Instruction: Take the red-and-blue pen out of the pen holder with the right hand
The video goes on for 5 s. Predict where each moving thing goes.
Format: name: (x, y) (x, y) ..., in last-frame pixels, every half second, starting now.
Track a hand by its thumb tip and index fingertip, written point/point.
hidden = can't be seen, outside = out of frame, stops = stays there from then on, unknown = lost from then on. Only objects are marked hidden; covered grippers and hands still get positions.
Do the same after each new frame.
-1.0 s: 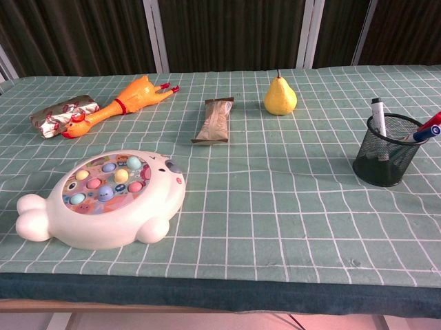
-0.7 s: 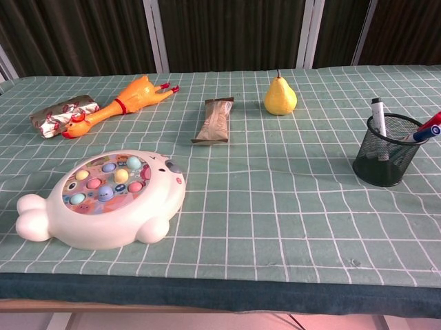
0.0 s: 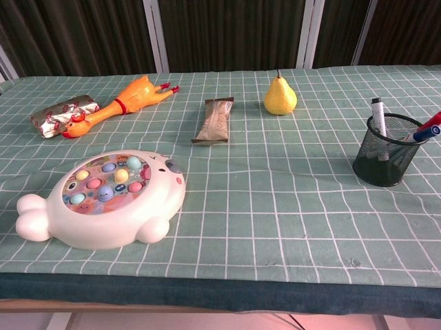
red-capped pen with light blue barrel: (411, 141) (408, 143) (407, 144) (408, 141) (405, 121) (392, 82) (343, 85) (335, 121) (321, 135) (306, 131) (307, 131)
blue-capped marker: (404, 144) (400, 146) (398, 146) (395, 146) (395, 146) (395, 146) (395, 146) hidden (400, 145) stops
right robot hand: outside (437, 124)/(431, 110) (431, 133)/(422, 119) (417, 138)/(408, 127) (411, 119)/(403, 111) (389, 77)/(386, 71) (334, 84)/(333, 78) (322, 122)/(320, 116) (331, 129)/(318, 115) (351, 98)/(338, 76) outside

